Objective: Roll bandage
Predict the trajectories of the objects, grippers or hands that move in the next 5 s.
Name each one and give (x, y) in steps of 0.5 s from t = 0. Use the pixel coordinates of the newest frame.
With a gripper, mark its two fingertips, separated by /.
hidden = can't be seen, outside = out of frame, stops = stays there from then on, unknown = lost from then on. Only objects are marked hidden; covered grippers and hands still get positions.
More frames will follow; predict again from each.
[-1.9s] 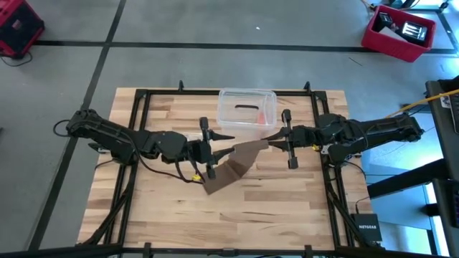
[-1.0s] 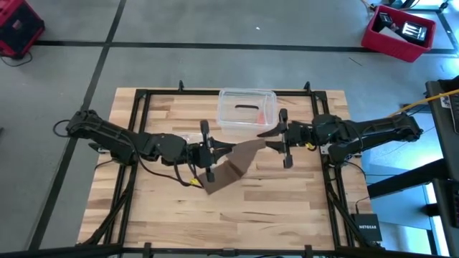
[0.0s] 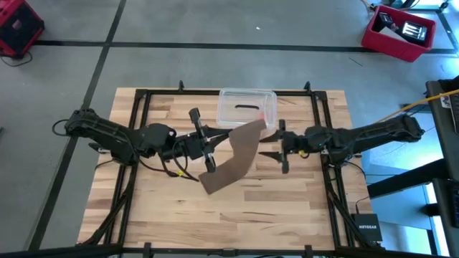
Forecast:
robot's left gripper: (233, 132)/(233, 132) (232, 132)/(232, 132) (232, 135)/(232, 135) (223, 144)/(223, 144) (197, 160)/(197, 161) (198, 138)/(198, 138) (217, 129)/(217, 130) (218, 133)/(218, 133) stops
robot's right gripper: (258, 152)/(258, 142) (246, 152)/(246, 143) (243, 154)/(243, 150) (252, 147)/(252, 147) (262, 137)/(262, 137) (258, 149)/(258, 149) (259, 153)/(259, 145) (261, 163)/(261, 153) (253, 167)/(253, 159) (244, 172)/(245, 161) (238, 169)/(239, 159)

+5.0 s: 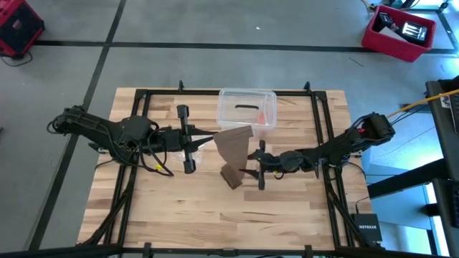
brown bandage: (234, 153) (233, 150) (237, 147) (243, 146) (249, 145) (255, 148) (257, 148) (253, 144) stops
robot's left gripper: (219, 135)/(219, 135) (217, 127)/(218, 128) (218, 122)/(218, 122) (218, 102)/(218, 102) (216, 103)/(216, 103) (217, 113)/(217, 114) (218, 122)/(218, 123) (219, 117)/(219, 117) (217, 112)/(217, 113) (198, 120)/(198, 121) (194, 113)/(194, 114)
robot's right gripper: (238, 169)/(239, 159) (237, 172)/(237, 169) (250, 175)/(250, 175) (262, 175)/(262, 175) (272, 180)/(272, 180) (281, 171)/(281, 171) (284, 158)/(284, 158) (281, 161)/(281, 161) (279, 164)/(279, 164) (278, 148)/(278, 148) (271, 152)/(271, 152)

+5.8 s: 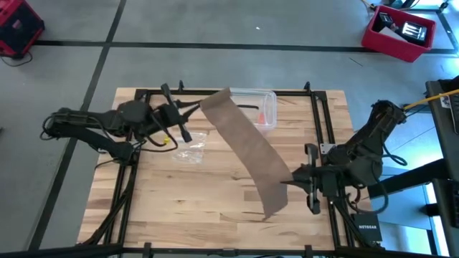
brown bandage: (251, 150) (263, 149) (268, 141) (258, 135) (249, 142) (245, 157) (244, 160) stops
robot's left gripper: (203, 102)/(203, 102) (219, 126)/(219, 126) (233, 156)/(233, 156) (238, 176)/(238, 176) (236, 191)/(236, 191) (232, 199)/(232, 199) (230, 206)/(230, 206) (229, 199)/(229, 200) (228, 198)/(228, 199) (229, 196)/(229, 196) (229, 194)/(229, 194)
robot's right gripper: (281, 182)/(281, 182) (282, 172)/(282, 172) (285, 112)/(285, 112) (272, 70)/(272, 70) (249, 93)/(250, 92) (241, 121)/(246, 109) (244, 128)/(250, 115) (251, 144)/(253, 130) (252, 143)/(252, 128) stops

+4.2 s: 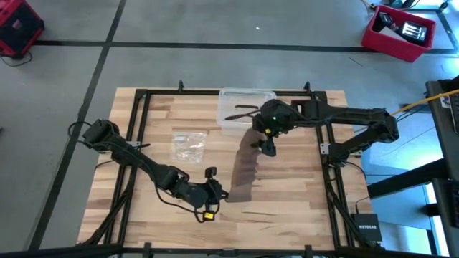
brown bandage: (245, 166) (244, 165) (242, 170) (235, 187) (233, 188) (234, 163) (237, 159) (238, 160) (239, 157) (240, 155) (246, 154)
robot's left gripper: (229, 196)/(229, 197) (229, 195)/(229, 196) (228, 195)/(228, 195) (228, 198)/(227, 199) (229, 198)/(229, 198) (230, 147)/(230, 147) (232, 140)/(232, 141) (232, 142)/(232, 143) (233, 137)/(233, 137) (233, 136)/(233, 137) (232, 131)/(232, 131)
robot's right gripper: (250, 144)/(251, 129) (250, 143)/(251, 127) (253, 142)/(253, 126) (265, 129)/(266, 110) (274, 146)/(273, 128) (270, 147)/(270, 129) (253, 156)/(253, 138) (250, 158)/(250, 146) (244, 159)/(243, 149) (245, 162)/(245, 161) (255, 178)/(255, 178)

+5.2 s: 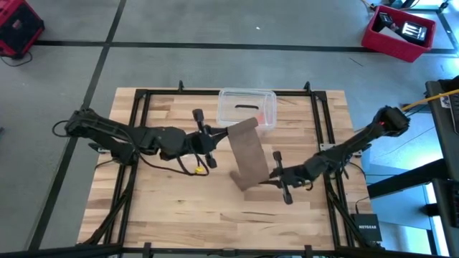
brown bandage: (248, 154) (250, 157) (253, 161) (257, 164) (259, 151) (254, 142) (249, 150) (246, 160) (247, 161) (247, 166) (245, 166)
robot's left gripper: (231, 128)/(231, 129) (228, 124)/(228, 124) (229, 135)/(229, 136) (235, 156)/(235, 156) (237, 166)/(237, 167) (239, 174)/(239, 174) (241, 183)/(241, 183) (241, 186)/(241, 186) (239, 187)/(239, 187) (235, 187)/(235, 188) (235, 186)/(235, 186)
robot's right gripper: (258, 183)/(258, 183) (263, 192)/(263, 192) (264, 188)/(264, 188) (268, 167)/(268, 167) (274, 129)/(274, 129) (264, 99)/(264, 99) (239, 111)/(239, 111) (236, 136)/(238, 129) (237, 141)/(240, 128) (246, 148)/(248, 134) (240, 146)/(242, 133)

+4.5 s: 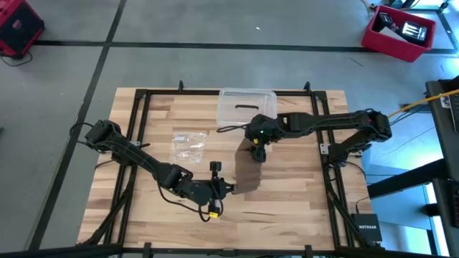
brown bandage: (247, 166) (245, 166) (243, 165) (243, 165) (244, 166) (241, 168) (237, 176) (237, 183) (237, 184) (237, 183) (239, 180)
robot's right gripper: (246, 148)/(248, 134) (240, 146)/(242, 133) (240, 149)/(243, 136) (241, 151)/(244, 137) (243, 152)/(245, 140) (244, 154)/(245, 141) (248, 159)/(250, 147) (250, 185)/(247, 171) (242, 190)/(239, 181) (241, 180)/(240, 179) (247, 144)/(247, 144)

